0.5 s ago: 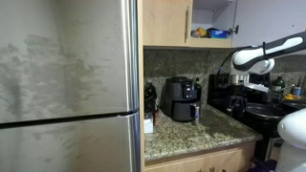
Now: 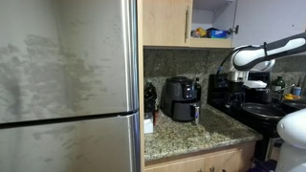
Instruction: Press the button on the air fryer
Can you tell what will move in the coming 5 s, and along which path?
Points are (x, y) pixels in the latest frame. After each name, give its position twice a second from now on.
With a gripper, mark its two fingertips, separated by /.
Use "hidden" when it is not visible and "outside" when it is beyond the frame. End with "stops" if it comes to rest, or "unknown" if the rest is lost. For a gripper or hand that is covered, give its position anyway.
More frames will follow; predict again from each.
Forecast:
gripper: (237, 110)/(228, 111) (229, 102)/(220, 103) (208, 99)/(199, 99) (201, 99)/(191, 99) (196, 98)/(186, 98) (194, 97)/(185, 96) (193, 97)/(184, 96) (193, 98)/(183, 97) (187, 98)/(178, 96) stops

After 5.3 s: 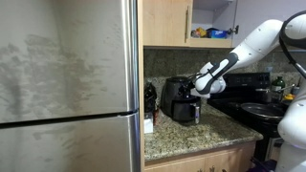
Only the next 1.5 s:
gripper: (189, 96)/(179, 94) (187, 96)/(178, 94) (187, 97)/(177, 95) (190, 102)/(180, 100)

